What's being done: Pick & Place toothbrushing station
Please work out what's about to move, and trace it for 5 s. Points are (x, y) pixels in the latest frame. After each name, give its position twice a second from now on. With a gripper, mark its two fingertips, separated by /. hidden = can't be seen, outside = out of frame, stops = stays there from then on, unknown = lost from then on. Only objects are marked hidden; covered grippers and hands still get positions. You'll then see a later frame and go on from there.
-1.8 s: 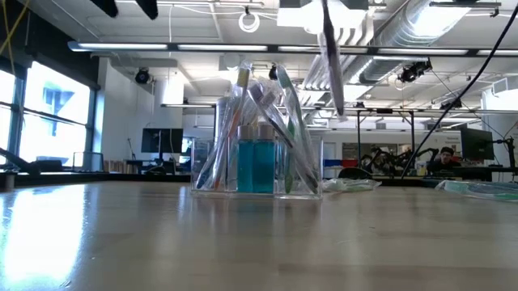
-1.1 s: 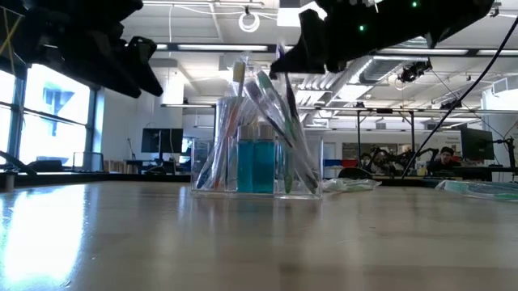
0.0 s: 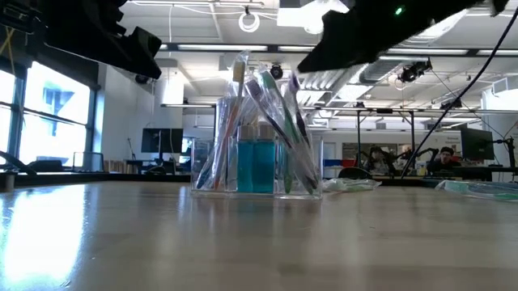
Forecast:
wrapped green and white toothbrush: (486, 191) (486, 191) (486, 191) (486, 191) (487, 191) (487, 191) (408, 145) (329, 99) (287, 84) (269, 91) (250, 92)
robot's left gripper: (159, 71)/(131, 62) (150, 80)/(118, 70) (164, 60)/(134, 52) (159, 67)/(129, 56) (158, 64)/(127, 51) (165, 76)/(140, 66) (153, 78)/(123, 61) (179, 37)/(150, 13) (244, 30)/(222, 6) (252, 27)/(232, 4) (244, 34)/(242, 32)
robot's right gripper: (295, 71)/(309, 69) (398, 110)/(408, 117) (472, 142)/(488, 141) (500, 178)/(516, 174) (507, 206)/outside (510, 208)/(512, 208) (459, 172)/(459, 172) (338, 10)/(338, 10) (257, 49)/(257, 49) (253, 53)/(253, 53) (254, 65)/(254, 65)

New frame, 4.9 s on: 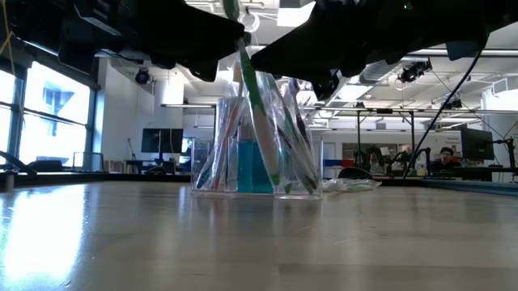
wrapped purple toothbrush: (304, 133) (304, 133) (304, 133) (303, 133) (298, 132) (293, 131) (284, 130) (271, 129) (258, 128) stops
wrapped green and white toothbrush: (254, 95) (231, 78) (208, 61) (190, 53) (189, 85) (188, 117) (180, 128) (166, 127) (153, 126) stops
clear acrylic organizer: (257, 168) (257, 168) (257, 168) (256, 168) (252, 167) (248, 167) (237, 166) (221, 166) (205, 165) stops
robot's left gripper: (247, 33)/(240, 26) (242, 39)/(242, 39) (207, 28)/(207, 28) outside (209, 55)/(209, 55) (203, 90)/(203, 90) (182, 104)/(182, 104) (159, 91)/(158, 90) (160, 97)/(157, 86) (161, 94)/(157, 82) (161, 83)/(158, 68)
robot's right gripper: (253, 61)/(253, 61) (259, 69)/(260, 71) (284, 57)/(290, 62) (290, 55)/(296, 59) (288, 57)/(294, 61) (290, 55)/(295, 59) (304, 49)/(309, 52) (323, 31)/(329, 34) (301, 44)/(306, 47) (294, 129)/(297, 129) (327, 102)/(328, 104)

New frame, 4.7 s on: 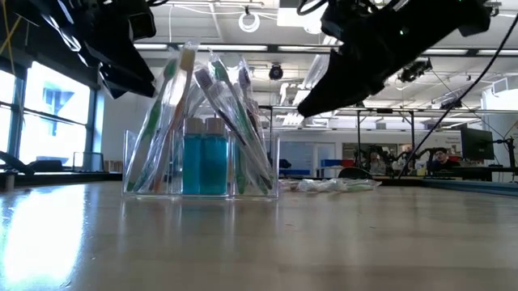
wrapped green and white toothbrush: (350, 185) (350, 185) (350, 185) (350, 185) (347, 186) (349, 186) (368, 180) (343, 110) (280, 40) (255, 63) (252, 111)
robot's left gripper: (158, 91)/(154, 77) (167, 68)/(163, 53) (166, 39)/(162, 25) (173, 37)/(169, 30) (176, 11)/(174, 9) (167, 38)/(164, 35) (158, 57)/(152, 48) (159, 61)/(154, 53) (158, 63)/(152, 55) stops
robot's right gripper: (296, 114)/(300, 117) (343, 121)/(343, 122) (342, 162)/(339, 158) (344, 173)/(339, 168) (344, 196)/(337, 190) (349, 203)/(346, 200) (347, 196)/(347, 196) (319, 103)/(318, 103) outside (246, 34)/(246, 34) (242, 85)/(242, 86)

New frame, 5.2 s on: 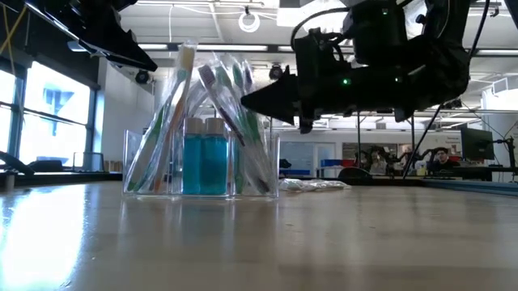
wrapped green toothbrush: (313, 185) (313, 185) (313, 185) (313, 185) (313, 185) (313, 185) (312, 185) (321, 187) (341, 160) (339, 66) (320, 17)
robot's left gripper: (157, 64)/(151, 57) (157, 64)/(151, 57) (157, 65)/(150, 58) (157, 65)/(151, 59) (157, 66)/(150, 61) (156, 68)/(149, 63) (155, 69)/(149, 64) (154, 71)/(148, 66) (153, 72)/(146, 68) (171, 25)/(159, 8) outside
robot's right gripper: (242, 105)/(243, 106) (249, 107)/(254, 116) (275, 93)/(278, 100) (312, 133)/(316, 134) (317, 160)/(317, 156) (314, 186)/(312, 179) (313, 197)/(312, 189) (322, 204)/(322, 202) (320, 170)/(320, 170) (321, 58)/(321, 58) outside

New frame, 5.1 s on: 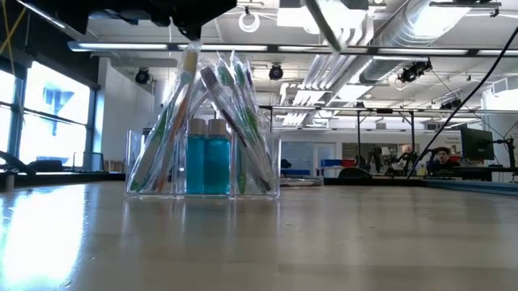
wrapped green toothbrush: (315, 10) (278, 37) (270, 44) (273, 46) (277, 49) (269, 50) (216, 38) (158, 57) (154, 88) (154, 105) (154, 119)
robot's left gripper: outside outside outside outside outside outside outside (172, 9)/(171, 8) (178, 59)/(178, 58) (172, 94)/(171, 92) (172, 92)/(171, 91)
robot's right gripper: outside (264, 2)/(264, 2) (260, 19)/(260, 19) (259, 17)/(259, 17) (260, 20)/(260, 20) (267, 32)/(267, 33) (289, 11)/(295, 13) (290, 7)/(296, 11) (290, 13)/(294, 16) stops

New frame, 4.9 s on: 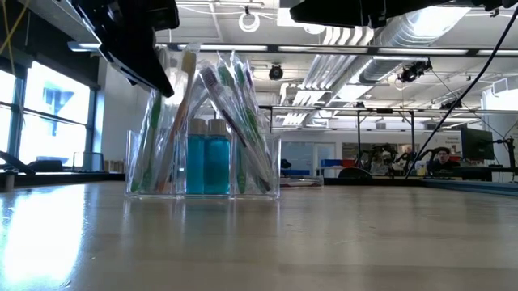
robot's left gripper: (173, 93)/(172, 92) (173, 92)/(172, 91) (178, 91)/(176, 84) (183, 42)/(179, 30) outside (192, 19)/(192, 14) (223, 78)/(224, 72) (254, 101)/(253, 98) (263, 131)/(263, 130) (257, 138)/(257, 137) (256, 140)/(255, 138)
robot's right gripper: (290, 14)/(294, 17) (291, 17)/(294, 20) (292, 21)/(296, 23) (302, 46)/(310, 40) (304, 60)/(312, 55) (297, 70)/(306, 71) (297, 69)/(306, 74) (304, 69)/(311, 74) (323, 49)/(329, 53) stops

